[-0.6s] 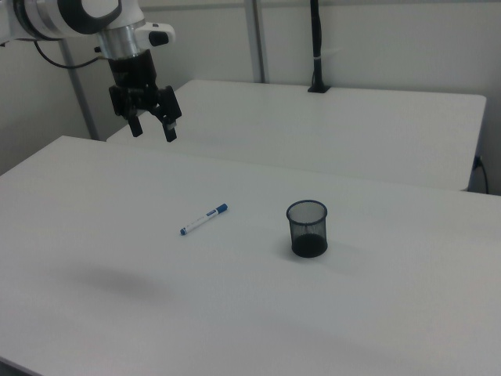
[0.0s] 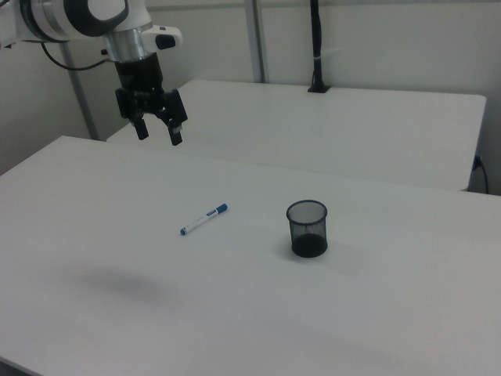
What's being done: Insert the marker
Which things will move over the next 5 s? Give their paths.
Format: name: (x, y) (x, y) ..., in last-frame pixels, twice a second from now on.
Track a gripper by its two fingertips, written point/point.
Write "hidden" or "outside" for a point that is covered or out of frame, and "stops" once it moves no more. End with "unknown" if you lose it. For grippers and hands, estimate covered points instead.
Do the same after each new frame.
blue and white marker: (204, 219) (204, 219) (204, 219) (204, 219) (204, 219) (204, 219) (205, 220) (205, 220) (211, 212) (223, 186) (257, 173)
gripper: (177, 143)/(147, 138) (179, 147)/(149, 141) (196, 163)/(173, 150) (203, 188)/(184, 174) (211, 204)/(197, 192) (213, 216)/(202, 208) (216, 221)/(206, 214) (224, 216)/(214, 210) (224, 214)/(220, 211) (235, 194)/(231, 192) (270, 149)/(267, 146)

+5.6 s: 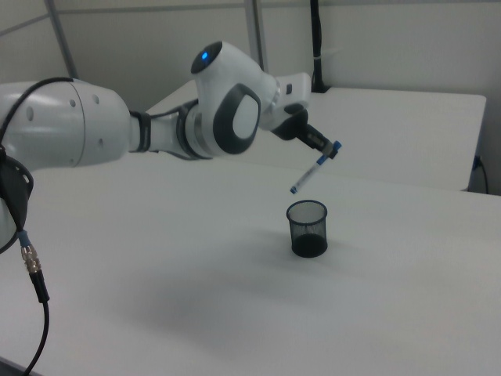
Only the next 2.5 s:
blue and white marker: (315, 168) (314, 187) (313, 206) (312, 222) stops
gripper: (334, 153)/(329, 150) (336, 165)/(331, 162) (332, 177)/(326, 174) (338, 173)/(317, 163) (279, 152)/(256, 141) (185, 147)/(160, 140)

